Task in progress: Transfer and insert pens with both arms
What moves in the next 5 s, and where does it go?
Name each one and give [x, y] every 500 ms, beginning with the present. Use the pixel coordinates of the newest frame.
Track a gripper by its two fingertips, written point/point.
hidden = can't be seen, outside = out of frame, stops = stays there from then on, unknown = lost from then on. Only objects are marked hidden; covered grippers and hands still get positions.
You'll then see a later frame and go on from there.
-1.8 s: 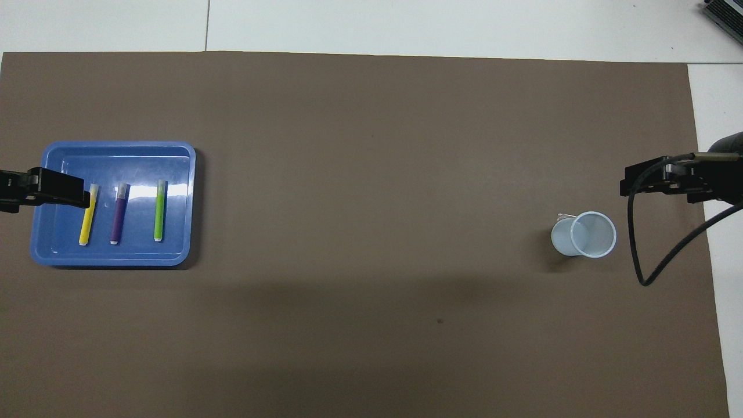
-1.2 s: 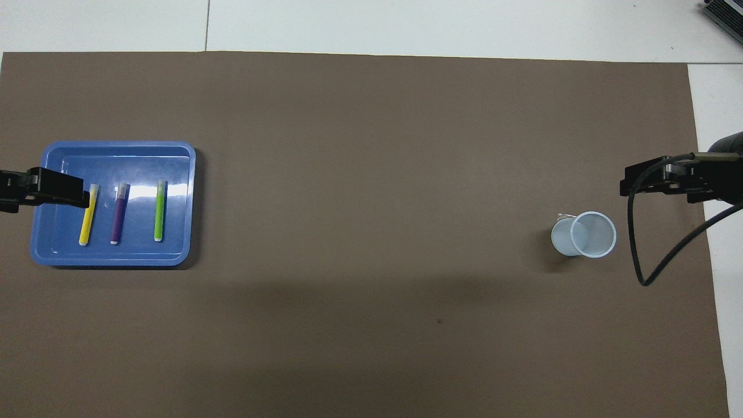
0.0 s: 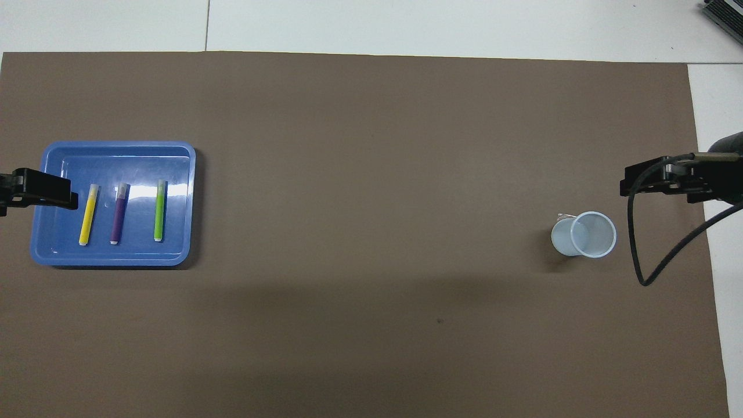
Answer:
robot's left gripper: [69, 201]/[1, 208] [66, 204]/outside [70, 210]/[5, 219] [102, 223]/[44, 230] [128, 216]/[77, 218] [147, 207]/[101, 209] [162, 201]/[119, 202] [172, 198]/[132, 199] [170, 196]/[140, 197] [163, 195]/[152, 195] [161, 196]/[154, 196]

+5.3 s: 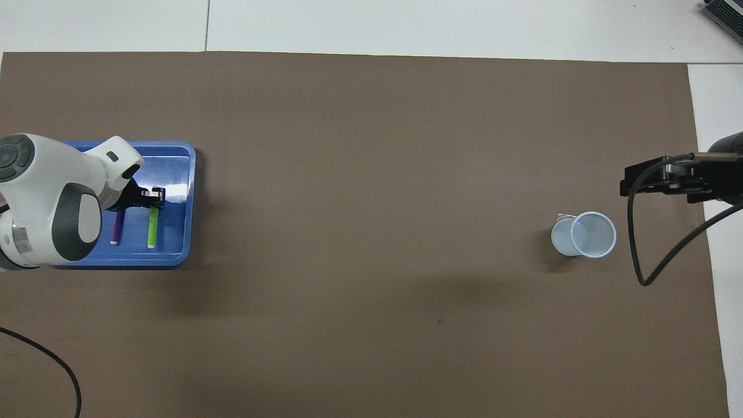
green pen: [153, 217] [144, 214] [160, 206] [176, 197] [193, 189] [226, 202] [245, 215] [249, 219] stops
robot's left gripper: [158, 202]/[151, 202] [146, 200]/[138, 202] [146, 192]/[138, 197] [170, 186]/[165, 194] [186, 181]/[184, 191] [220, 197]/[219, 208] [237, 213]/[236, 223] [240, 217]/[239, 228] stops
robot's right gripper: [689, 195]/[625, 188] [681, 195]/[617, 190] [649, 196]/[587, 194] [611, 203]/[553, 201] [544, 207]/[490, 194] [460, 206]/[412, 174] [362, 231]/[313, 196] [324, 226]/[279, 191] [293, 235]/[247, 202] [278, 228]/[253, 211] [279, 221]/[260, 207]

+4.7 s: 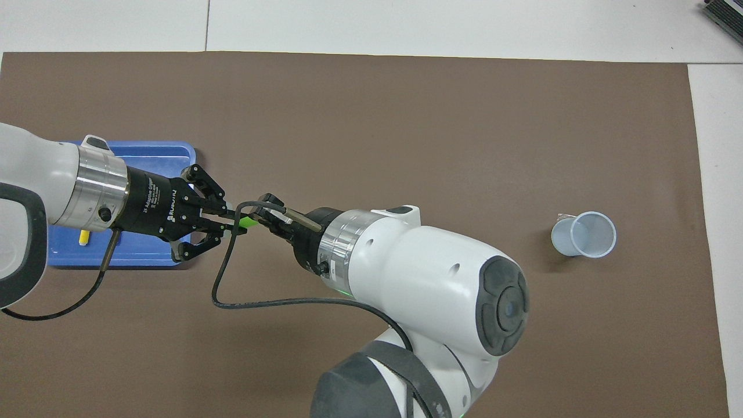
green pen: [250, 221] [250, 221] [250, 221] [250, 222] [267, 223] [311, 226] [373, 228] [485, 232] hidden hidden hidden
robot's left gripper: [242, 218]/[241, 228] [242, 218]/[241, 228] [242, 219]/[241, 230] [241, 219]/[240, 230] [241, 206]/[238, 246] [238, 206]/[230, 249] [205, 228]/[177, 255] [129, 232]/[94, 240] [94, 224]/[68, 223] [97, 205]/[69, 204] [107, 195]/[80, 195]
robot's right gripper: [275, 225]/[255, 212] [281, 220]/[261, 206] [279, 218]/[263, 207] [276, 216]/[268, 209] [277, 215]/[268, 209] [308, 211]/[299, 206] [389, 211]/[380, 210] [491, 215]/[483, 218] [577, 201]/[570, 208] [592, 188]/[586, 196] [590, 193]/[584, 200]

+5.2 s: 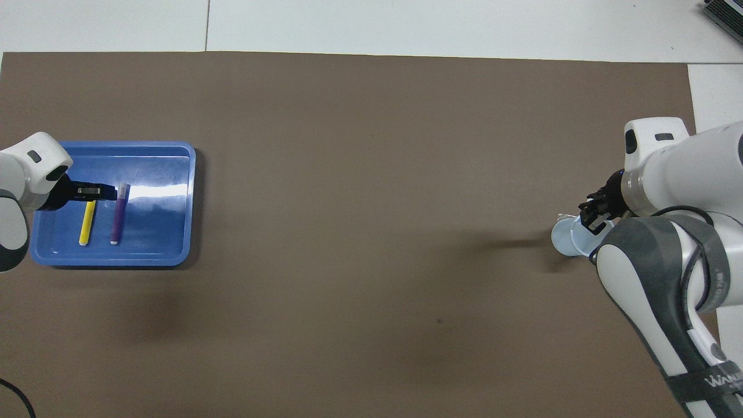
purple pen: [118, 214] [118, 214] [118, 214] [119, 214] [119, 217] [118, 213] [142, 206] [173, 198] [203, 196] [226, 223] [239, 230]
robot's left gripper: [112, 193]/[85, 193] [122, 193]/[96, 192] [130, 199]/[105, 199] [122, 200]/[115, 200] [124, 204]/[116, 205] [118, 200]/[111, 202] [143, 191]/[136, 197] [172, 186]/[168, 195] [200, 190]/[198, 200] [220, 219]/[219, 229] [233, 226]/[231, 236]
robot's right gripper: [591, 201]/[585, 208] [600, 213]/[593, 220] [594, 220]/[587, 228] [608, 208]/[581, 238] [611, 204]/[579, 237] [555, 208]/[520, 235] [485, 227]/[445, 237] [430, 231]/[390, 219] [361, 233]/[321, 209] [306, 227]/[265, 194] [264, 252]/[218, 228]

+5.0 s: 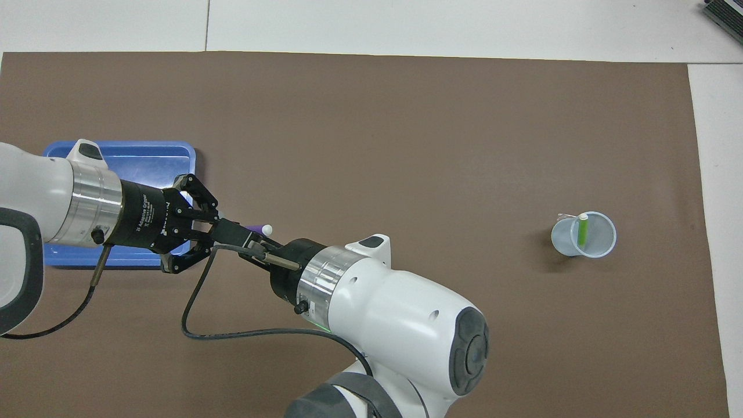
purple pen: [239, 230] hidden [239, 231] [239, 231] [249, 230] [318, 232] [440, 248] [513, 260] hidden hidden [582, 239]
robot's left gripper: [233, 226]/[231, 236] [232, 227]/[231, 237] [232, 227]/[231, 237] [231, 227]/[230, 237] [231, 216]/[227, 247] [228, 215]/[221, 246] [177, 242]/[160, 257] [114, 249]/[92, 253] [83, 236]/[57, 234] [84, 222]/[59, 218] [93, 215]/[71, 210]
robot's right gripper: [263, 254]/[217, 229] [265, 241]/[228, 222] [254, 236]/[236, 227] [252, 233]/[242, 228] [259, 230]/[250, 225] [322, 224]/[313, 221] [443, 246]/[433, 247] [565, 243]/[556, 249] [599, 220]/[593, 228] [600, 222]/[594, 229] [609, 229]/[595, 246]

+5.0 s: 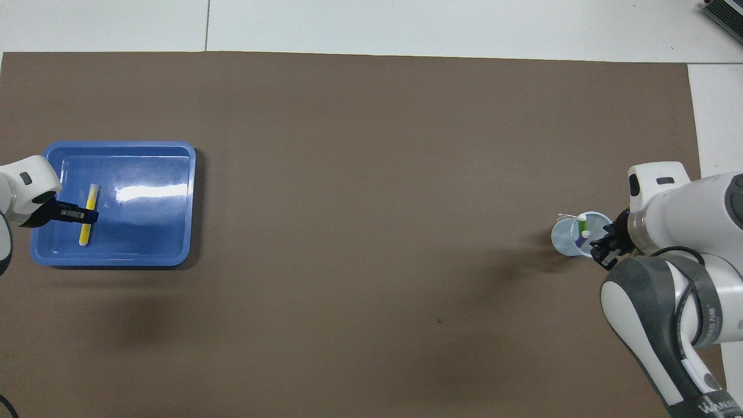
yellow pen: [88, 215] [88, 215] [88, 215] [86, 215] [88, 213] [101, 212] [138, 209] [171, 210] [204, 214] [223, 221] [226, 226]
robot's left gripper: [92, 215]/[70, 211] [91, 212]/[69, 208] [96, 207]/[74, 203] [91, 206]/[84, 204] [81, 206]/[73, 205] [104, 198]/[97, 200] [137, 194]/[132, 201] [168, 196]/[165, 207] [197, 206]/[196, 217] [220, 218]/[220, 229] [221, 221]/[222, 232]
robot's right gripper: [608, 230]/[596, 245] [608, 219]/[578, 255] [599, 220]/[568, 254] [583, 227]/[549, 255] [556, 240]/[518, 257] [522, 246]/[482, 253] [486, 242]/[449, 235] [437, 241]/[400, 218] [365, 239]/[329, 207] [307, 253]/[263, 226] [273, 243]/[222, 223]

